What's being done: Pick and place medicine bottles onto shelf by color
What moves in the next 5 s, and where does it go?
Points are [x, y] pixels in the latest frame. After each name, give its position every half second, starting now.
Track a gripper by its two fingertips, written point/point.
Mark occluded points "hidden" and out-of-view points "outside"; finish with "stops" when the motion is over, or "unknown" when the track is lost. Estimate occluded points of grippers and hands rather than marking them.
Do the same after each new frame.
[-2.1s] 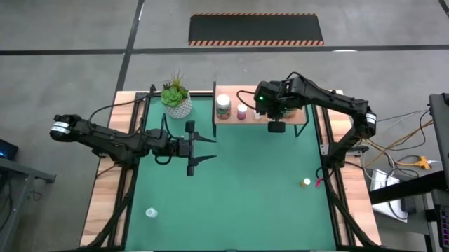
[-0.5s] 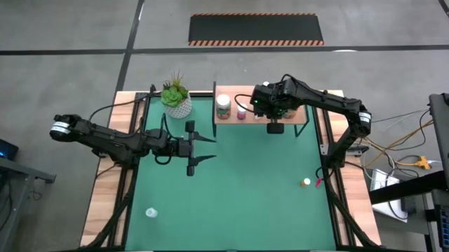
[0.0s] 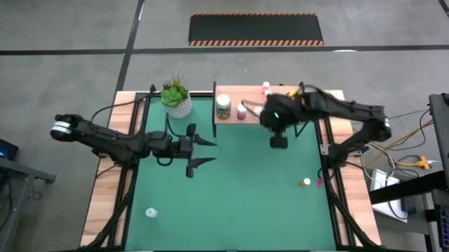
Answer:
white medicine bottle: [152, 213] [152, 213] [152, 213] hidden hidden hidden hidden hidden hidden hidden [220, 193]
robot's left gripper: [216, 145]/[216, 157] [215, 167]/[214, 177] [183, 184]/[188, 193] [161, 193]/[170, 198] [168, 193]/[178, 198] [160, 201]/[172, 208] [149, 207]/[161, 214] [143, 212]/[155, 218] [145, 212]/[152, 216] [153, 218]/[158, 221] [198, 207]/[201, 212]
robot's right gripper: [265, 125]/[265, 125] [254, 166]/[254, 165] [253, 173]/[253, 172] [254, 177]/[254, 177] [253, 180]/[253, 180] [253, 180]/[253, 180] [253, 180]/[253, 180] [253, 180]/[253, 180] [253, 180]/[253, 180] [255, 180]/[255, 180] [270, 189]/[270, 189]

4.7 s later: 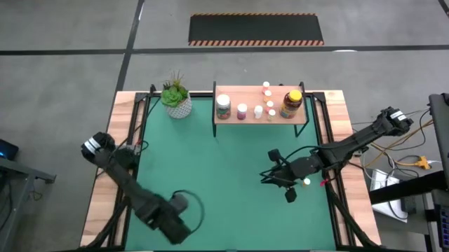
white medicine bottle: hidden [220, 193] [240, 117] [248, 86] [250, 90] [250, 97] [250, 100] stops
robot's left gripper: [172, 222]/[176, 227] [215, 188]/[216, 194] [237, 106]/[239, 113] [243, 76]/[245, 82] [246, 87]/[247, 93] [245, 91]/[246, 97] [246, 94]/[247, 100] stops
robot's right gripper: [260, 182]/[260, 182] [275, 194]/[275, 194] stops

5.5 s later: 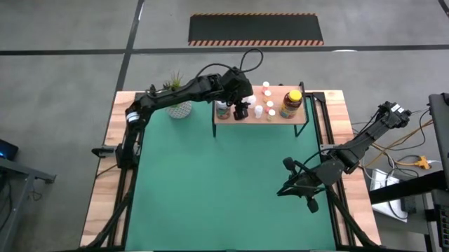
robot's left gripper: [247, 92]/[249, 102] [251, 122]/[250, 135] [236, 153]/[234, 167] [215, 154]/[213, 167] [208, 148]/[206, 162] [207, 139]/[208, 152] stops
robot's right gripper: [278, 196]/[278, 196] [271, 194]/[271, 194] [259, 182]/[259, 182] [259, 143]/[259, 143] [253, 106]/[253, 106] [250, 95]/[250, 95] [252, 96]/[252, 96] [257, 94]/[257, 94] [259, 108]/[259, 108] [255, 112]/[255, 112] [258, 109]/[258, 108]

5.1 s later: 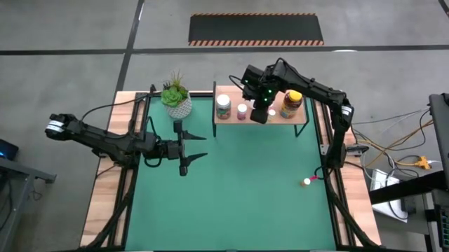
robot's right gripper: [257, 109]/[258, 109] [255, 110]/[255, 110] [254, 108]/[254, 108] [255, 107]/[255, 107] [255, 139]/[255, 139] [280, 177]/[280, 177] [305, 179]/[306, 179] [302, 182]/[311, 178] [303, 185]/[312, 179] [304, 184]/[310, 180] [302, 184]/[306, 182]

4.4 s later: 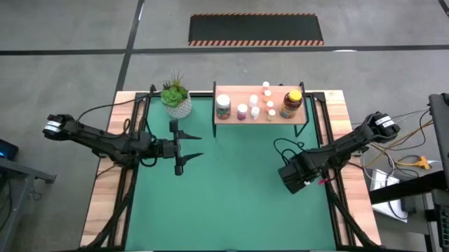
small orange bottle with white cap: [305, 183] [304, 182] hidden hidden hidden [269, 176] stops
robot's right gripper: [303, 185]/[310, 180] [303, 184]/[307, 181] [273, 183]/[276, 180] [267, 177]/[270, 172] [265, 171]/[270, 165] [275, 109]/[278, 106] [295, 90]/[295, 90] [288, 95]/[288, 94] [284, 97]/[284, 97] [285, 94]/[285, 94] [288, 97]/[288, 97]

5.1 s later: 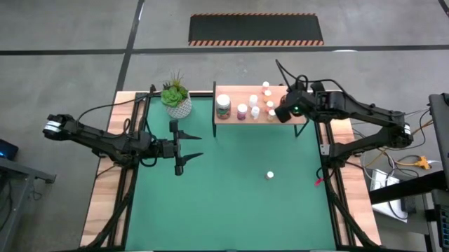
robot's right gripper: [288, 97]/[288, 97] [286, 99]/[286, 99] [286, 97]/[286, 97] [280, 103]/[280, 102] [273, 156]/[273, 156] [271, 175]/[271, 175] [273, 177]/[273, 176] [269, 182]/[271, 171] [268, 180]/[270, 173] [276, 178]/[277, 173] [296, 142]/[300, 139]

